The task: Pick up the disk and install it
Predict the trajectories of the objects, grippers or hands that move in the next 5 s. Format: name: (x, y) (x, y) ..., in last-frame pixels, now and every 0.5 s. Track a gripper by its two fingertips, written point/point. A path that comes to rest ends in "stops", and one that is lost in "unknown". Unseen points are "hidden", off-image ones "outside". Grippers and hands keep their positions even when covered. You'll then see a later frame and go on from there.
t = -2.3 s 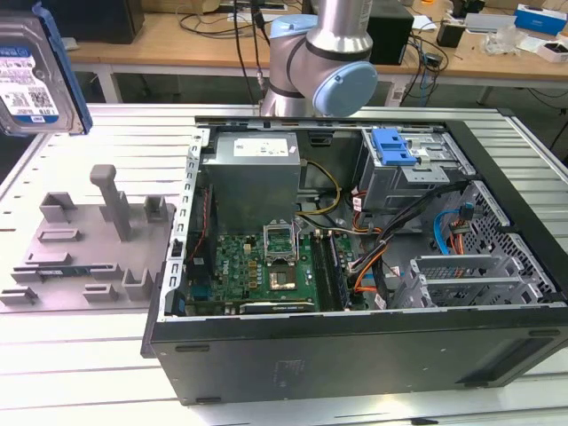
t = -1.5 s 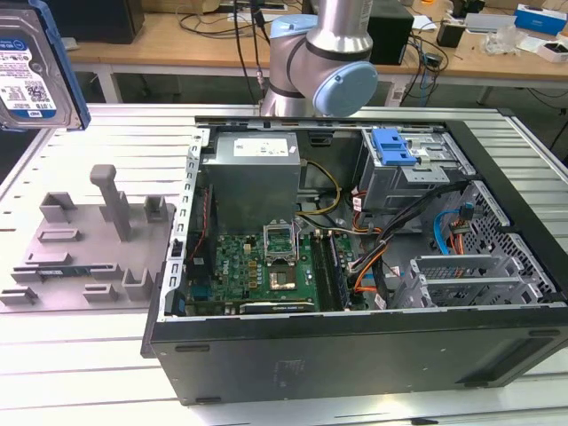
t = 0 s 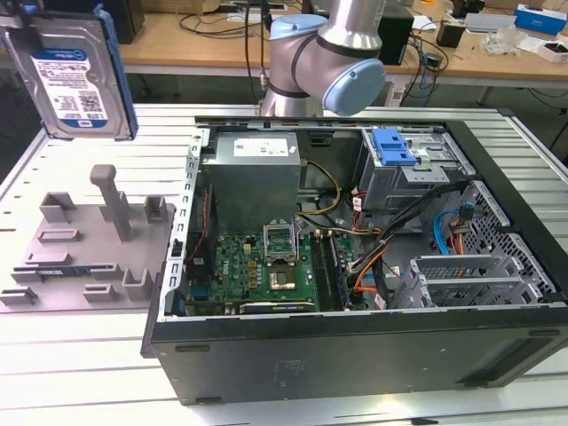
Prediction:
hard disk in blue caddy: (74, 80) (97, 82) (120, 84) (144, 86) (169, 89) (194, 91) (219, 93) (243, 103) (267, 113) (291, 123) (314, 134)
gripper: (34, 49)/(24, 60) (55, 51)/(46, 61) (82, 53)/(74, 64) (107, 56)/(101, 67) (136, 58)/(131, 69) (163, 58)/(159, 70) (191, 60)/(189, 72) (213, 70)/(211, 82) (237, 82)/(237, 95) (260, 89)/(260, 102) (280, 95)/(282, 109)

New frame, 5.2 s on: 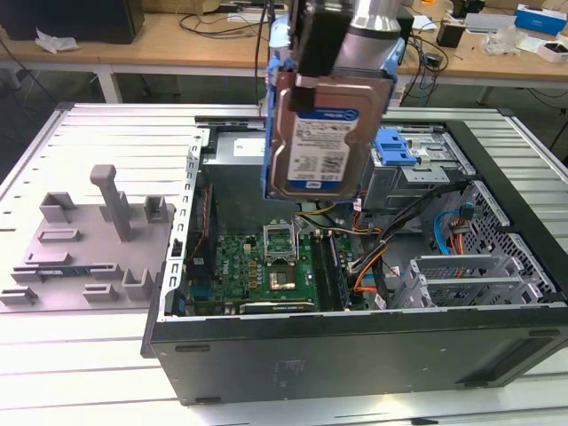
hard disk in blue caddy: (324, 138) (343, 150) (362, 163) (370, 172) (373, 176) (374, 177) (375, 177) (376, 177) (379, 177) (382, 179) (385, 180)
gripper: (290, 98)/(293, 113) (312, 105)/(316, 120) (331, 121)/(337, 137) (338, 134)/(344, 153) (339, 136)/(345, 154) (339, 136)/(345, 155) (339, 136)/(345, 155) (339, 136)/(345, 155) (348, 138)/(355, 157) (349, 140)/(356, 160) (349, 141)/(356, 161)

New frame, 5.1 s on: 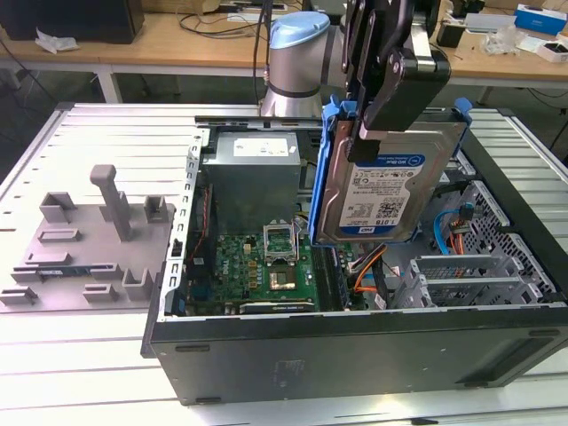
hard disk in blue caddy: (386, 180) (400, 185) (424, 188) (454, 191) (484, 194) (508, 197) (511, 199) (514, 200) (516, 202) (517, 205) (514, 208)
gripper: (349, 142)/(356, 161) (354, 145)/(362, 165) (384, 148)/(393, 169) (426, 151)/(438, 172) (466, 154)/(480, 175) (490, 156)/(507, 176) (495, 157)/(512, 178) (495, 157)/(511, 178) (494, 160)/(510, 181) (493, 162)/(509, 183) (491, 167)/(507, 188)

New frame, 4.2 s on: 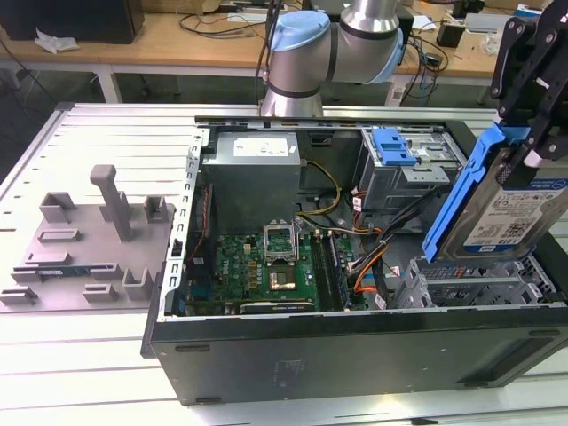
hard disk in blue caddy: (517, 202) (516, 206) (513, 210) (510, 213) (507, 217) (504, 221) (500, 226) (496, 231) (491, 238) (485, 247) (478, 256)
gripper: (493, 161)/(509, 182) (493, 164)/(508, 185) (490, 168)/(505, 189) (488, 172)/(503, 193) (486, 176)/(501, 197) (484, 181)/(499, 202) (482, 186)/(496, 207) (478, 193)/(491, 214) (472, 203)/(485, 224) (467, 212)/(479, 233) (461, 220)/(474, 241)

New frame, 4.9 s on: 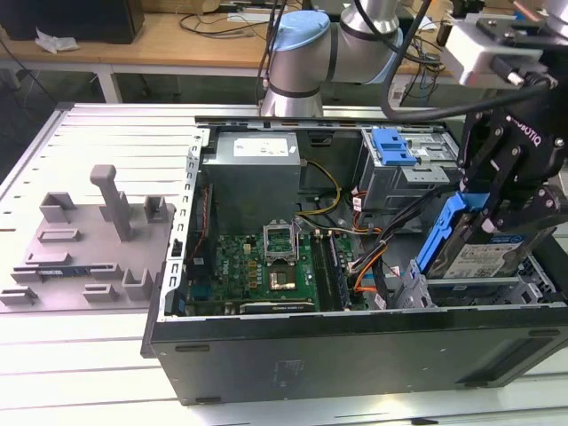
hard disk in blue caddy: (479, 254) (472, 263) (465, 273) (458, 282) (451, 292) (448, 296) stops
gripper: (462, 219)/(474, 240) (458, 213)/(478, 250) (458, 213)/(478, 250) (458, 213)/(478, 250) (457, 213)/(477, 249) (447, 195)/(465, 227) (442, 183)/(459, 213) (455, 194)/(474, 222) (466, 195)/(486, 222) (459, 193)/(475, 217) (457, 198)/(475, 222)

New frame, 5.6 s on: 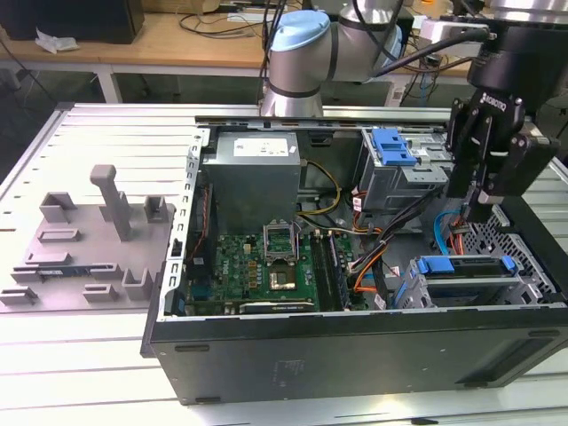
gripper: (456, 196)/(475, 218) (466, 189)/(485, 209) (481, 191)/(502, 211) (480, 196)/(499, 215) (473, 195)/(489, 211) (475, 196)/(487, 207) (475, 204)/(485, 213) (472, 202)/(482, 211) (466, 201)/(476, 210) stops

